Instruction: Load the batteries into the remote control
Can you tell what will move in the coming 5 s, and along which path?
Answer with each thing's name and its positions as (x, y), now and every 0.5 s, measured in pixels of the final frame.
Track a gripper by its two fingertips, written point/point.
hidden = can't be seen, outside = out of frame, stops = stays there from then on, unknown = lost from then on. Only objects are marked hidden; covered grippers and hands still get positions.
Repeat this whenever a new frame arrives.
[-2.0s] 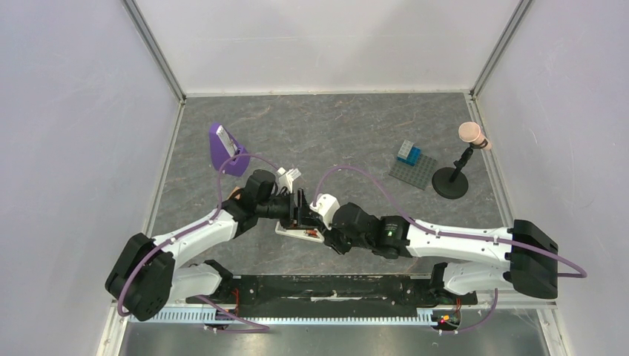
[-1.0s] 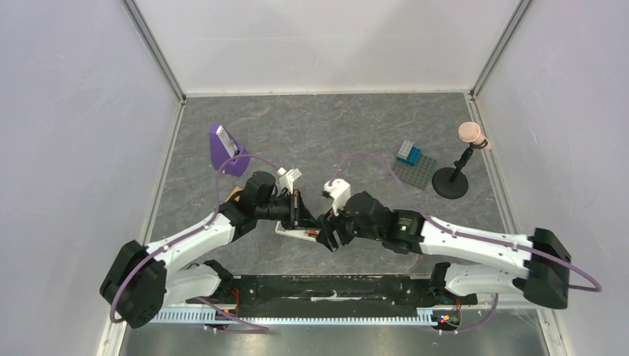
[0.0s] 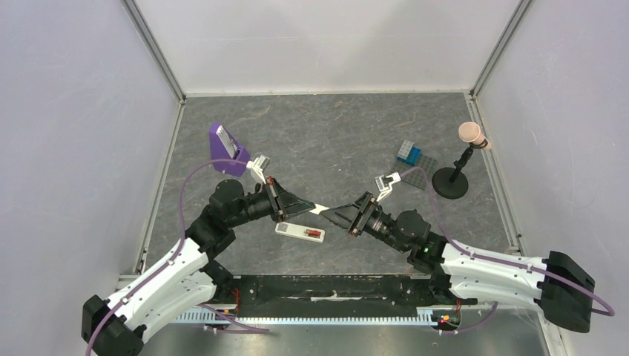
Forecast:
white battery cover: (318, 209) (318, 212) (318, 221) (317, 228) (315, 232) stops
robot's left gripper: (314, 204)/(314, 204) (314, 207)/(314, 207) (311, 214)/(314, 210) (287, 218)/(299, 211) (287, 232)/(298, 225) (287, 234)/(299, 227) (287, 233)/(298, 227) (286, 234)/(298, 227) (287, 235)/(298, 228) (290, 234)/(301, 228) (299, 229)/(307, 224)
robot's right gripper: (321, 212)/(323, 215) (322, 214)/(323, 215) (321, 217)/(321, 217) (326, 233)/(326, 233) (324, 237)/(324, 237) (317, 233)/(317, 233) (315, 229)/(315, 230) (317, 232)/(317, 232) stops

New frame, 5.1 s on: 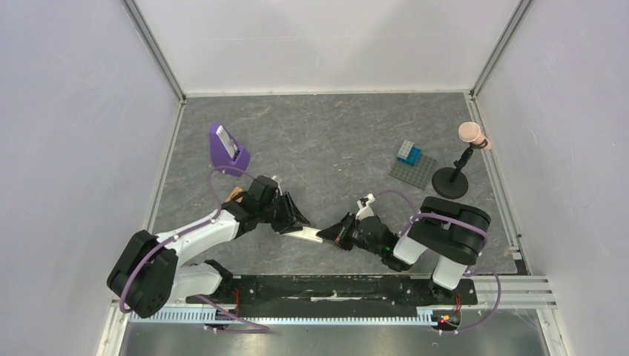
robot's left gripper: (303, 227)/(309, 223) (310, 225)/(313, 223) (310, 231)/(312, 229) (311, 231)/(312, 230) (312, 232)/(313, 231) (313, 232)/(314, 232) (313, 233)/(314, 232) (313, 233)/(313, 232) (308, 225)/(310, 224) (280, 220)/(286, 218) (281, 224)/(287, 222)

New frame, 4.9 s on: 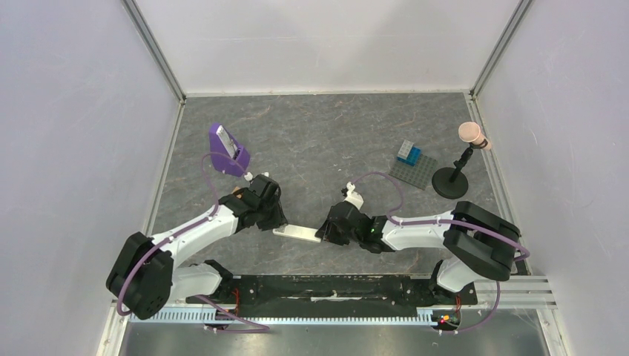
white remote control: (298, 232) (298, 232) (298, 232) (298, 232) (297, 233) (298, 231) (289, 213) (281, 203) stops
robot's left gripper: (280, 225)/(286, 223) (285, 223)/(291, 221) (279, 207)/(287, 205) (252, 205)/(271, 198) (242, 212)/(262, 205) (241, 212)/(262, 205) (255, 212)/(272, 206) (271, 200)/(282, 202) (277, 193)/(284, 198) (281, 193)/(288, 196) (287, 194)/(290, 195)
robot's right gripper: (318, 235)/(322, 236) (314, 233)/(322, 235) (315, 223)/(334, 222) (300, 237)/(311, 216) (308, 249)/(313, 229) (308, 237)/(311, 229) (299, 226)/(304, 220) (287, 218)/(291, 215) stops

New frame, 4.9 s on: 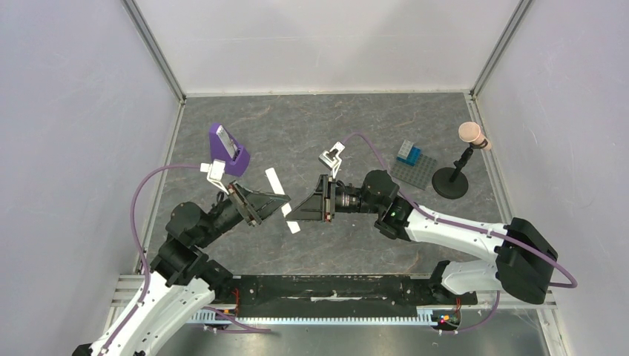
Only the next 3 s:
robot's left gripper: (286, 194)/(289, 195) (289, 194)/(291, 194) (275, 193)/(281, 191) (275, 207)/(285, 204) (278, 208)/(287, 206) (269, 203)/(289, 197) (224, 192)/(241, 185)
robot's right gripper: (287, 218)/(288, 218) (287, 217)/(288, 217) (296, 212)/(309, 207) (330, 203)/(353, 196) (343, 205)/(368, 199) (357, 198)/(382, 191) (409, 168)/(438, 164)

